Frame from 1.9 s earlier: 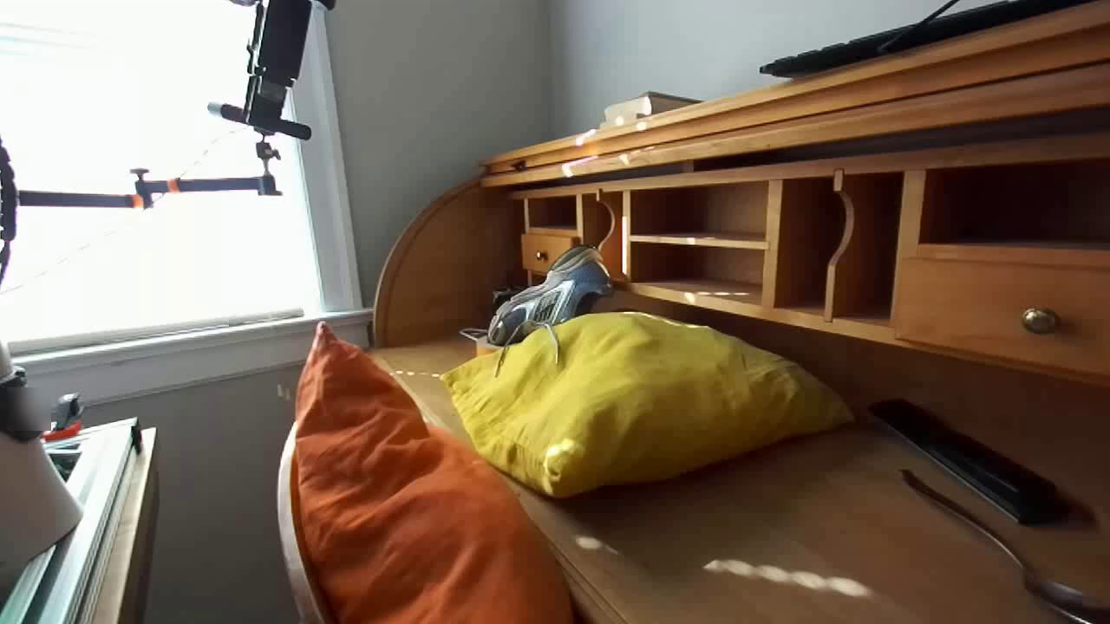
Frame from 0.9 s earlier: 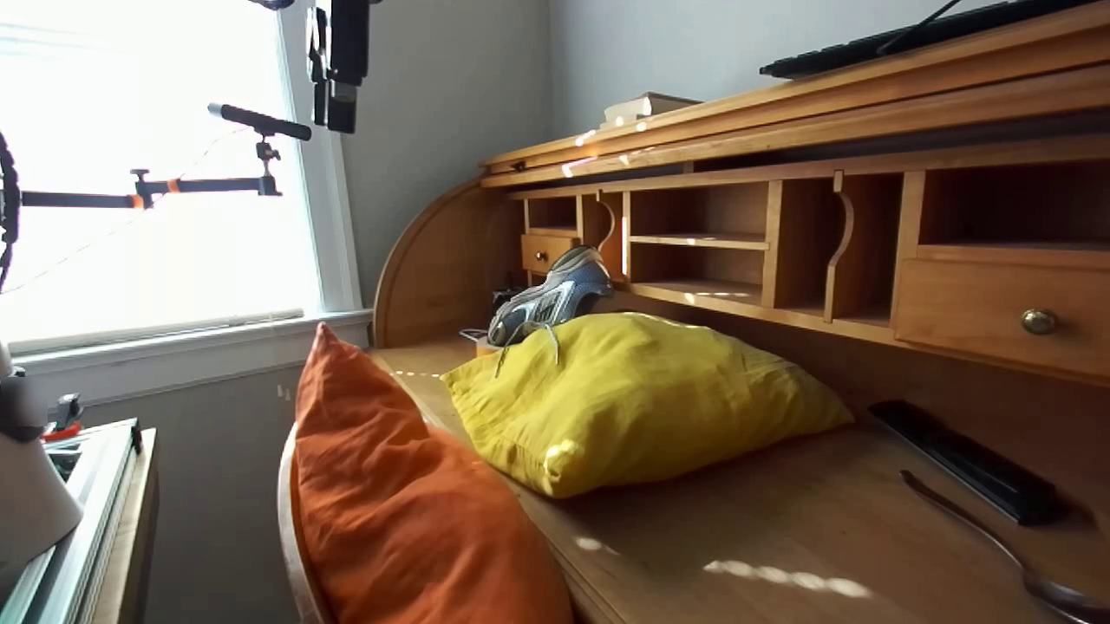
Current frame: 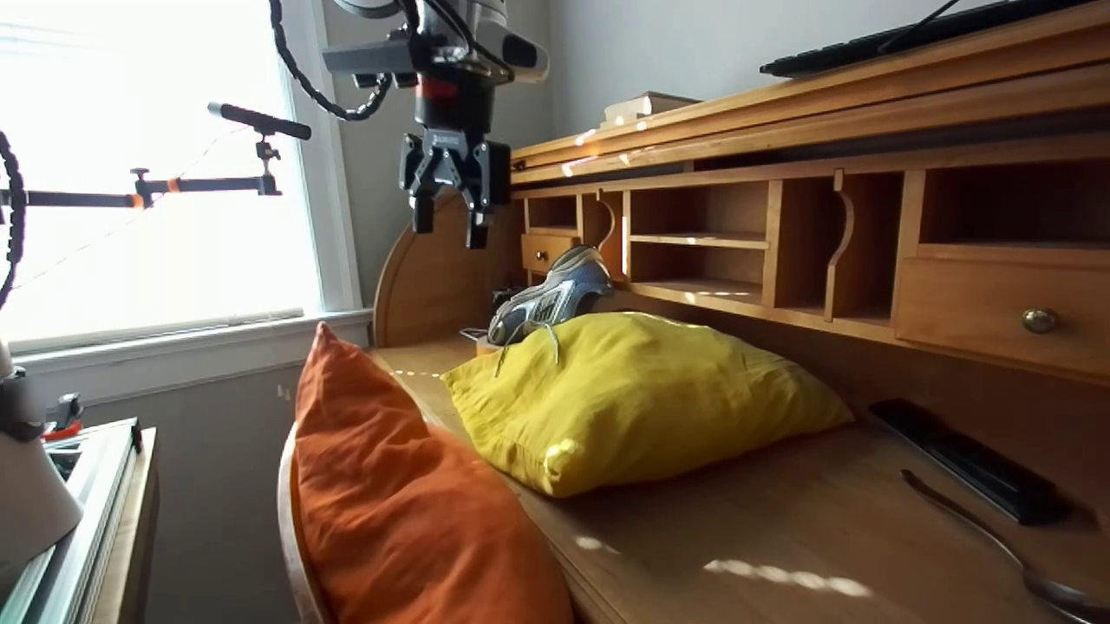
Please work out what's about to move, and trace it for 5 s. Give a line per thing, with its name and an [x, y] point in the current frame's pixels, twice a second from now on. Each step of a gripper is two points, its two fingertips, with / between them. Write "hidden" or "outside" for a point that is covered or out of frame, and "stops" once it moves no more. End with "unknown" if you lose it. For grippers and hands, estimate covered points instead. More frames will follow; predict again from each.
gripper: [476, 251]/[426, 237] [492, 274]/[440, 258] [492, 278]/[437, 263] [506, 315]/[443, 302] [531, 325]/[469, 320] [539, 334]/[479, 331] [555, 341]/[497, 339] [559, 348]/[503, 346] [556, 355]/[500, 351] [545, 353]/[492, 345] [536, 350]/[487, 338]

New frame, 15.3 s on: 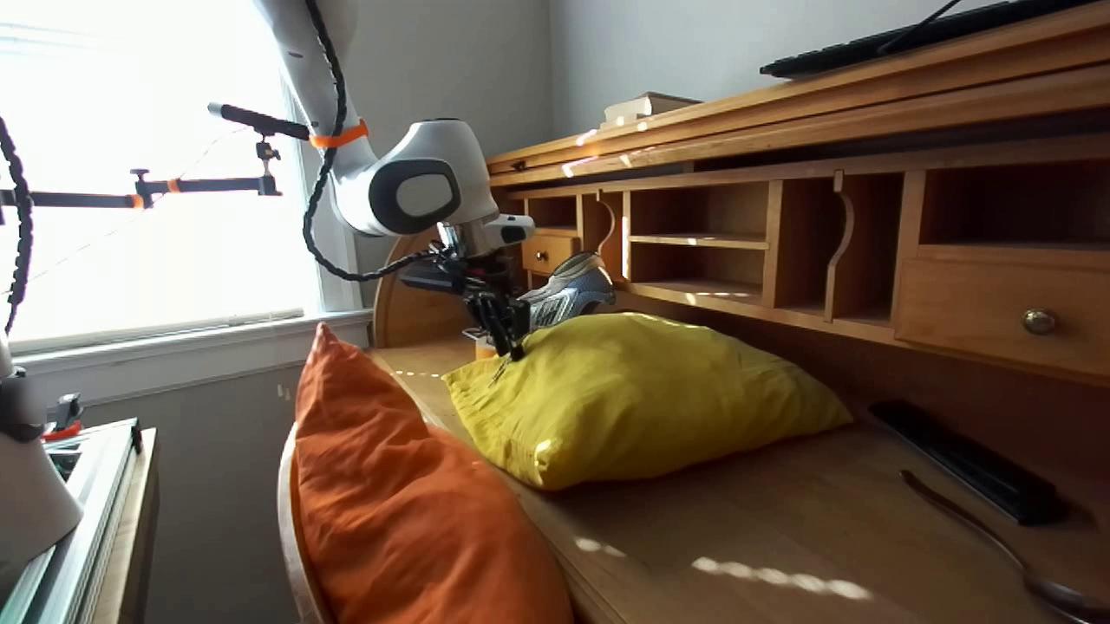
gripper: [519, 357]/[505, 353] [518, 363]/[500, 358] [509, 370]/[505, 369] [509, 371]/[508, 371] [508, 365]/[507, 365] [512, 356]/[511, 356] [511, 345]/[510, 344] [505, 352]/[504, 352] [502, 341]/[501, 340] [505, 327]/[504, 327] [498, 338]/[497, 337]

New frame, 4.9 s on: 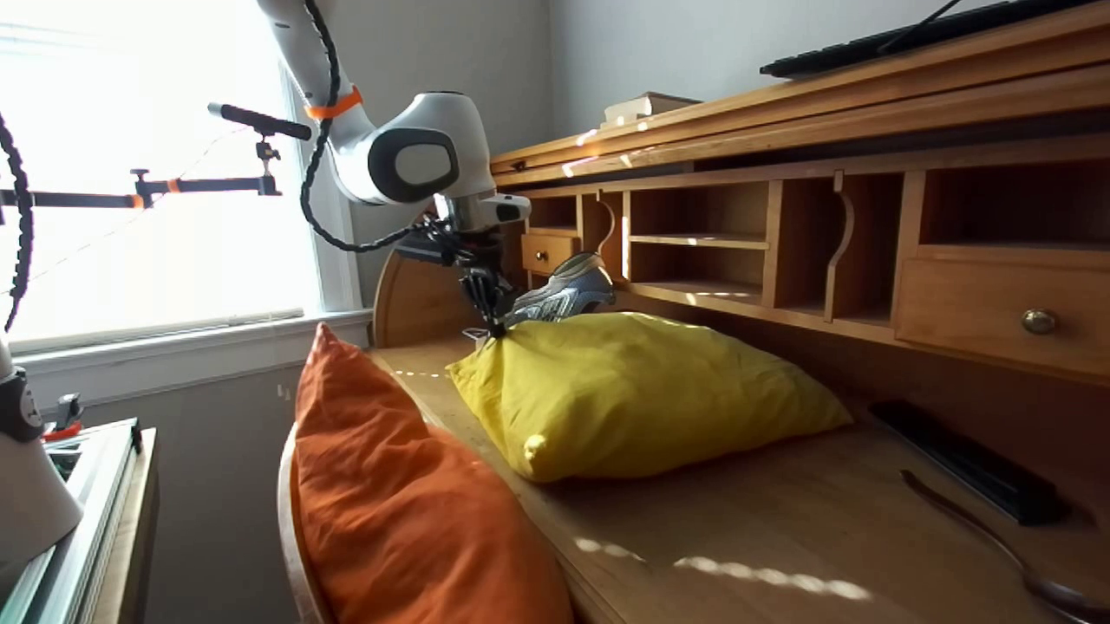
gripper: [500, 335]/[499, 335] [497, 333]/[496, 332] [503, 312]/[502, 311] [504, 303]/[503, 303] [494, 322]/[483, 318] [487, 336]/[476, 332] [498, 348]/[466, 338] [507, 357]/[470, 349] [513, 358]/[480, 350] [516, 361]/[488, 353] [518, 361]/[492, 354]

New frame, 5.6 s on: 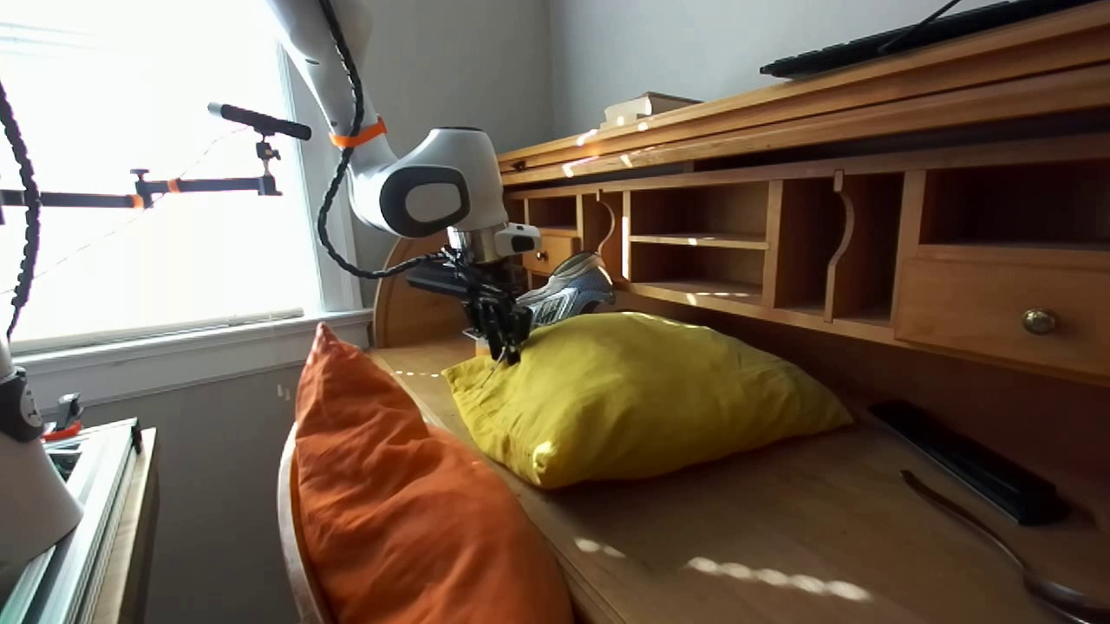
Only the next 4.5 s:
gripper: [515, 362]/[498, 357] [511, 361]/[502, 359] [509, 360]/[502, 358] [506, 355]/[500, 354] [506, 351]/[504, 350] [503, 335]/[502, 334] [500, 313]/[499, 312] [503, 297]/[502, 296] [508, 277]/[506, 276] [508, 263]/[507, 263]

